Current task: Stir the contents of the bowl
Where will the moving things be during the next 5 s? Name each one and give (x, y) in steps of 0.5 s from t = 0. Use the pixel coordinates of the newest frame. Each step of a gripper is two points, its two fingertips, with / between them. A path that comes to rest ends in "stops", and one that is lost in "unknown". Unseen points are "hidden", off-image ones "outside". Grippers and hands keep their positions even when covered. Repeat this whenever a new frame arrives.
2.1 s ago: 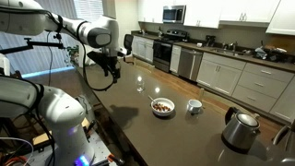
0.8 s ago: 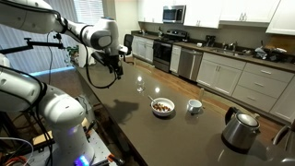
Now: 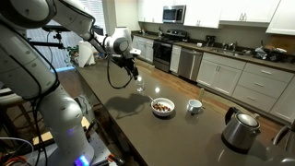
gripper: (136, 80)/(130, 75) (142, 84)/(137, 80) (144, 91)/(140, 88) (147, 92)/(143, 91) (151, 90)/(149, 90) (149, 95)/(146, 96) (147, 96)/(144, 98) (148, 95)/(144, 97) (151, 96)/(147, 99) (153, 96)/(148, 99) (152, 98)/(150, 99)

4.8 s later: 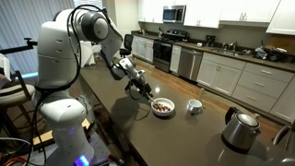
metal spoon: (155, 102) (156, 103) (156, 102) (155, 100) (154, 97) (153, 97) (152, 98) (152, 98) (151, 97) (151, 96) (152, 94)
gripper: (153, 97)/(149, 99) (152, 98)/(151, 99) (152, 97)/(152, 98) (149, 94)/(149, 94) (148, 87)/(148, 87) (149, 88)/(149, 88) (150, 89)/(149, 89) (150, 90)/(149, 90) (148, 87)/(148, 87) (149, 86)/(148, 86) (149, 84)/(148, 84)

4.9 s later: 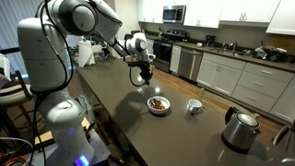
metal spoon: (151, 95) (157, 88) (160, 86) (159, 85) (160, 83) (162, 87) (160, 90) (161, 94) (163, 96) (160, 99) (158, 100)
gripper: (148, 85)/(148, 85) (153, 77)/(153, 77) (158, 77)/(157, 76) (156, 75)/(155, 75) (157, 73)/(157, 72) (159, 77)/(158, 77) (157, 79)/(157, 79) (160, 83)/(160, 83) (161, 85)/(161, 85) (160, 88)/(160, 87) (157, 90)/(157, 90)

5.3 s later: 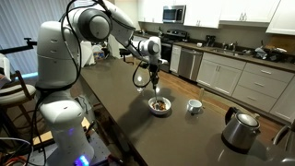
metal spoon: (156, 100) (154, 98) (154, 96) (159, 94) (164, 94) (167, 95) (167, 95) (167, 95) (169, 93) (171, 92) (174, 90)
white bowl with food: (159, 106) (158, 104) (158, 103) (159, 102) (160, 101) (163, 102) (165, 102) (167, 101) (168, 100) stops
gripper: (155, 89)/(155, 89) (151, 87)/(151, 87) (152, 85)/(152, 85) (157, 83)/(157, 83) (163, 83)/(162, 83) (166, 85)/(166, 84) (166, 86)/(166, 86) (166, 85)/(165, 85) (165, 84)/(164, 84) (166, 82)/(166, 82) (171, 82)/(171, 82)

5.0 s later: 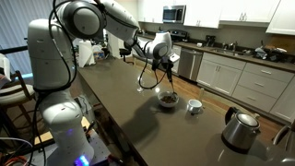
metal spoon: (174, 90) (174, 93) (171, 96) (168, 95) (165, 94) (162, 93) (168, 91) (173, 89) (173, 92) (169, 95) (167, 98)
white bowl with food: (168, 99) (169, 99) (170, 100) (170, 100) (170, 100) (171, 100) (171, 99) (171, 99) (172, 99) (173, 100) (174, 102)
gripper: (171, 82)/(171, 82) (171, 85)/(172, 84) (169, 87)/(170, 87) (165, 88)/(165, 88) (159, 88)/(159, 88) (156, 86)/(156, 85) (161, 82)/(161, 82) (167, 82)/(167, 81) (168, 85)/(168, 85) (165, 89)/(165, 88) (160, 92)/(160, 92)

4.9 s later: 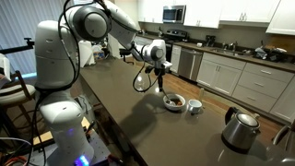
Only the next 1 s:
gripper: (161, 92)/(161, 91) (156, 93)/(156, 93) (155, 92)/(154, 90)

